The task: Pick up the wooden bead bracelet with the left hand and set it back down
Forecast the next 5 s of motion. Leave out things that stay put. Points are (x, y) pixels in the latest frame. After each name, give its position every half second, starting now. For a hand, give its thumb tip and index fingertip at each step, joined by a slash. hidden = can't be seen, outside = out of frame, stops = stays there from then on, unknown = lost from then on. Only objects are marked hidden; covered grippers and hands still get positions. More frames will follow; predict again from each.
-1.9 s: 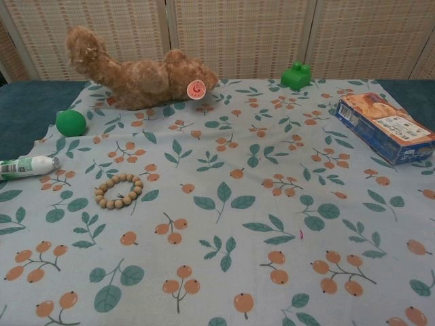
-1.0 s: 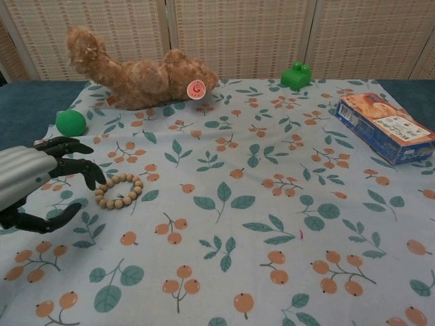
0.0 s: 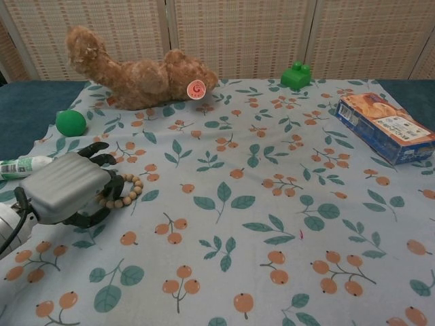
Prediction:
wooden bead bracelet: (119, 191) (111, 190) (101, 183) (93, 180) (91, 179) (84, 177) (63, 138) (56, 98) (51, 68) (60, 85) (73, 113)
left robot hand: (108, 209)/(115, 197) (105, 207)/(111, 196) (98, 200)/(104, 190) (91, 198)/(97, 187) (90, 197)/(95, 185) (83, 194)/(88, 183) (63, 140)/(62, 136) (54, 96)/(61, 91) (56, 59)/(63, 65) (55, 63)/(74, 85) (56, 86)/(86, 109)

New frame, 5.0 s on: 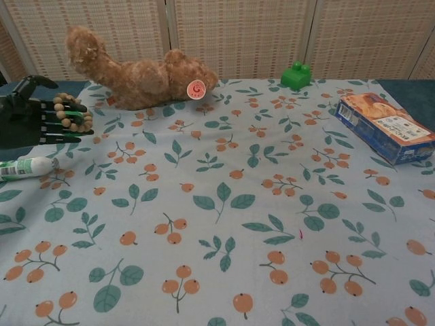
wooden bead bracelet: (73, 113) (84, 113) (90, 113) (92, 117) (90, 119) (90, 119) (98, 124) (101, 124) (98, 123) stops
left robot hand: (56, 86)/(86, 109) (65, 101)/(90, 109) (73, 93)/(99, 103) (75, 90)/(100, 106) (79, 97)/(95, 108) (76, 104)/(94, 109) (88, 112)/(108, 116) (92, 108)/(113, 113) (86, 97)/(105, 111) (83, 96)/(96, 114) (88, 103)/(98, 114)

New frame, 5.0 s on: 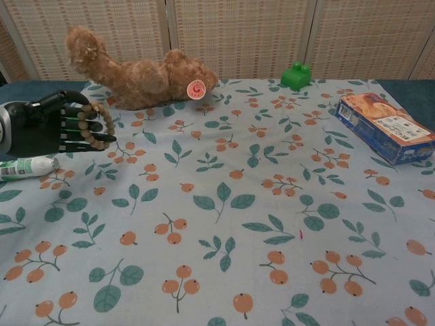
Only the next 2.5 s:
wooden bead bracelet: (97, 126) (100, 121) (101, 121) (99, 123) (113, 160) (133, 192)
left robot hand: (88, 103)/(97, 115) (90, 101)/(104, 110) (94, 110)/(110, 112) (93, 113)/(118, 117) (107, 148)/(126, 152) (107, 193)/(128, 164)

